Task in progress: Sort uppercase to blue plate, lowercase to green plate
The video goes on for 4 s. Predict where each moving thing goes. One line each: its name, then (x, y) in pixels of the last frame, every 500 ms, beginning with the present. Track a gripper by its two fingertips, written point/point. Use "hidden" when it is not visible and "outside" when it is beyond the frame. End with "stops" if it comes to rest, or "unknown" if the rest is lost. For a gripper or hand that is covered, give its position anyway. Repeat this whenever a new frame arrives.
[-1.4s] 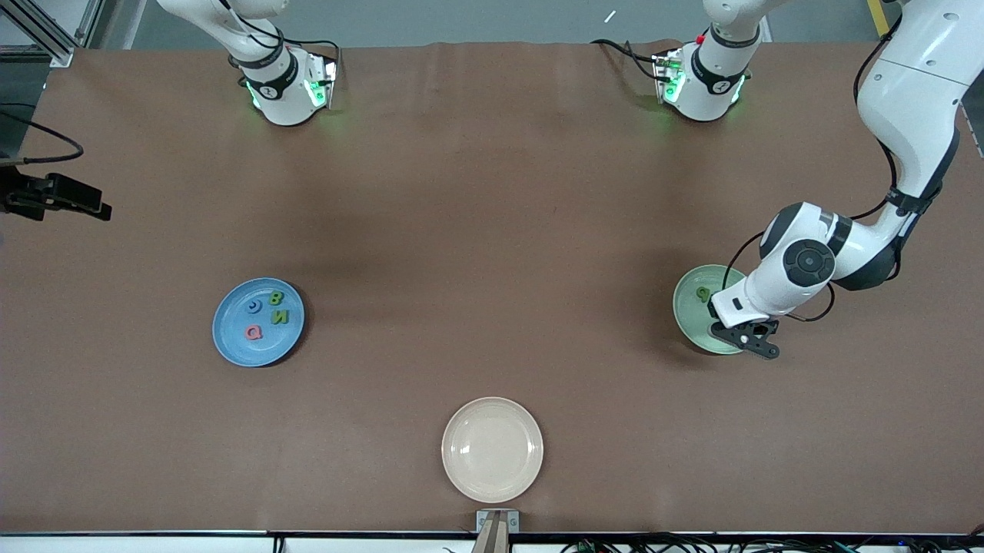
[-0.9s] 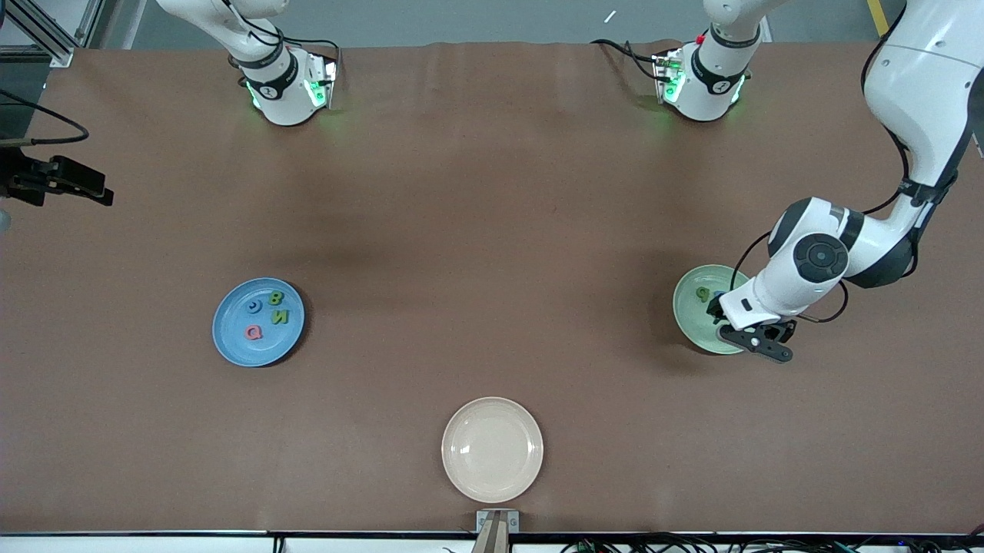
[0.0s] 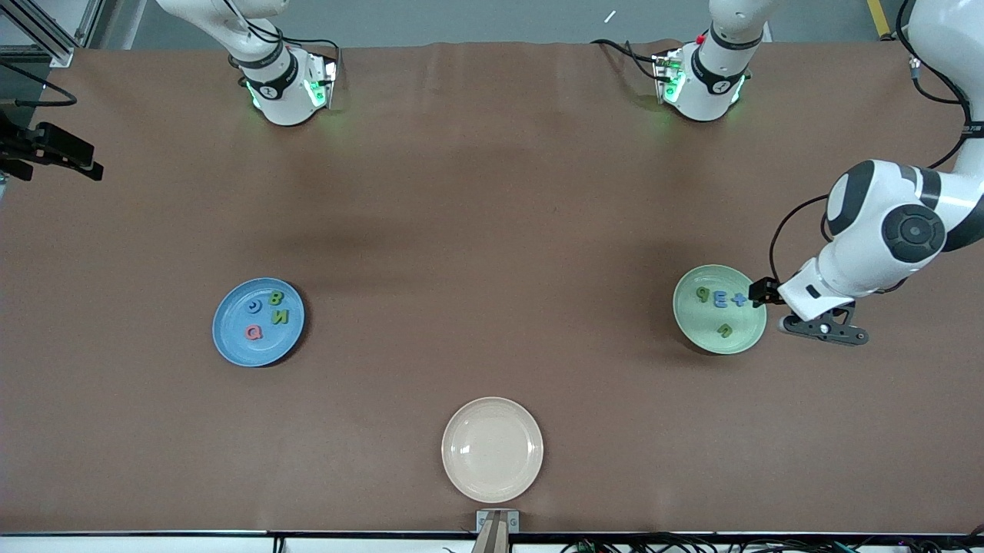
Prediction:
robot's left gripper: (757, 304)/(804, 313) (757, 301)/(806, 310) (752, 300)/(799, 308) (793, 283)/(846, 288) (853, 237)/(910, 236) (899, 198)/(967, 197) (901, 206)/(972, 205) (894, 221)/(965, 222) (893, 196)/(964, 197)

